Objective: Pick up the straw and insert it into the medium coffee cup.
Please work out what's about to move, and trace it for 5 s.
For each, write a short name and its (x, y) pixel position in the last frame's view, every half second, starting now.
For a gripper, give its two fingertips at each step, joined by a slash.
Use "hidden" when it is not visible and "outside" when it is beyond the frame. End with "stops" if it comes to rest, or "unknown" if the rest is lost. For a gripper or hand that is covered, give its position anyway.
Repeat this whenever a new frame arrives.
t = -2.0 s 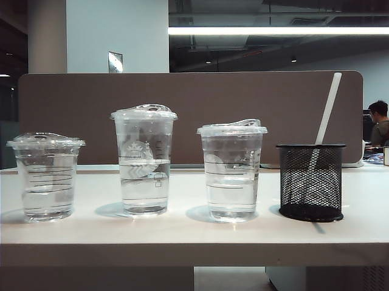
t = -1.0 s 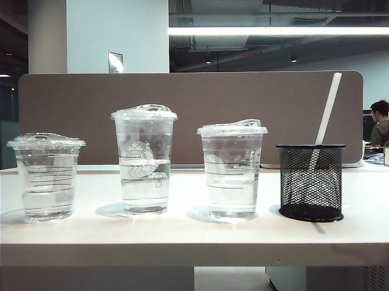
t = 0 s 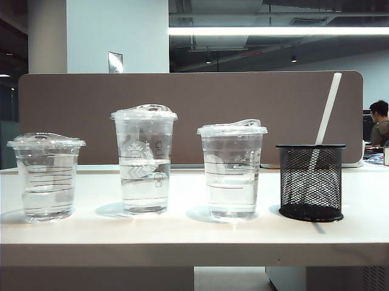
robot's right gripper: outside outside outside outside (349, 18)/(351, 18) (371, 103)/(373, 103) (386, 108)/(388, 109) (349, 149)/(363, 150) (318, 133)/(338, 136) (316, 122)/(336, 125) (318, 117)/(335, 120)

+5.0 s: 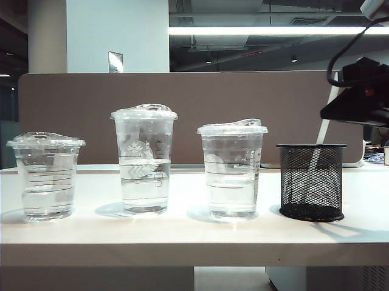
white straw: (321, 141) (319, 139) (310, 133) (304, 112) (292, 73) (256, 51) (248, 48) (259, 45) (259, 81) (250, 133) (248, 135)
black mesh pen holder: (311, 182) (311, 182) (294, 181) (290, 181) stops
robot's right gripper: (318, 117)/(334, 119) (319, 111)/(329, 113) (315, 96)/(321, 97) (308, 82)/(312, 83) (299, 7)/(303, 8) outside outside outside outside/(257, 0) (211, 43)/(246, 49) outside

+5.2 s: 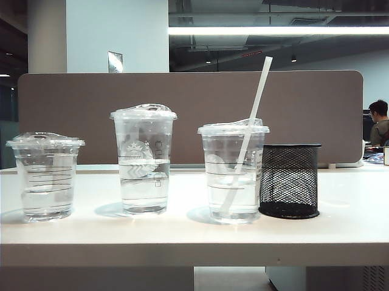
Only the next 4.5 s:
robot's right gripper: outside outside (365, 62)/(366, 62) outside outside outside stops

